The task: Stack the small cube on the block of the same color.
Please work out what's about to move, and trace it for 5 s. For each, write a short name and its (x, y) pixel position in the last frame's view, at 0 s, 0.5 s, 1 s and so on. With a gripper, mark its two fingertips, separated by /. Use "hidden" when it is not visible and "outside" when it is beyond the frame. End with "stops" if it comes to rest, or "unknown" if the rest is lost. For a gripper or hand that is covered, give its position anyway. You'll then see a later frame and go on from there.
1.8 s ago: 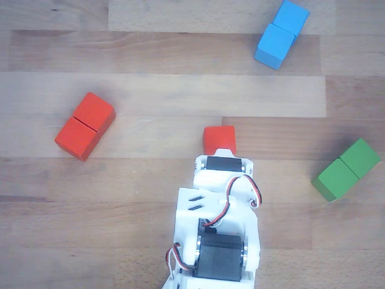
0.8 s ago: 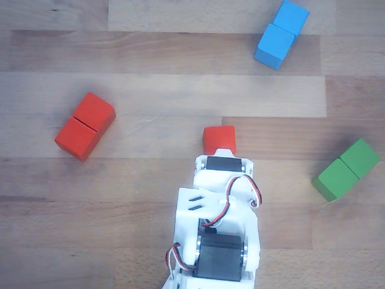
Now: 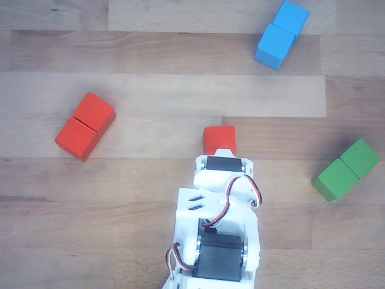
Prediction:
white robot gripper: (223, 160)/(223, 167) (223, 160)/(223, 167) (225, 150)/(225, 158) (228, 138)/(228, 146) (231, 125)/(230, 134) (226, 131)/(226, 139) (221, 136)/(221, 145) (219, 121)/(219, 148) (218, 110)/(219, 154) (228, 109)/(226, 158) (229, 113)/(226, 161)

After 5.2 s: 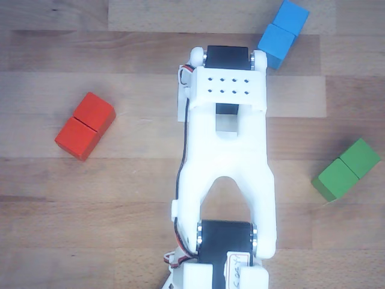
white robot gripper: (225, 115)/(223, 163) (224, 117)/(222, 166) (224, 124)/(221, 166) (223, 137)/(221, 167) (223, 140)/(221, 167) (223, 135)/(221, 162) (185, 89)/(189, 119) (84, 104)/(102, 128) (74, 103)/(93, 125) (71, 104)/(91, 126) (75, 97)/(94, 122)

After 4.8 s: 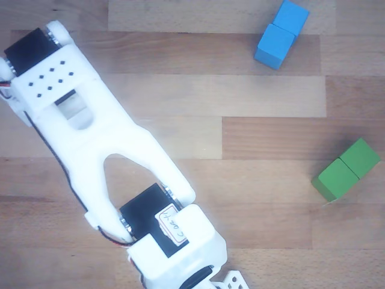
white robot gripper: (75, 100)/(93, 123) (75, 93)/(96, 122) (118, 74)/(133, 107) (161, 55)/(170, 93) (205, 36)/(208, 78) (215, 66)/(217, 97) (226, 95)/(226, 115) (233, 123)/(232, 133) (226, 140)/(225, 149) (222, 154)/(221, 162) (221, 160)/(221, 167)

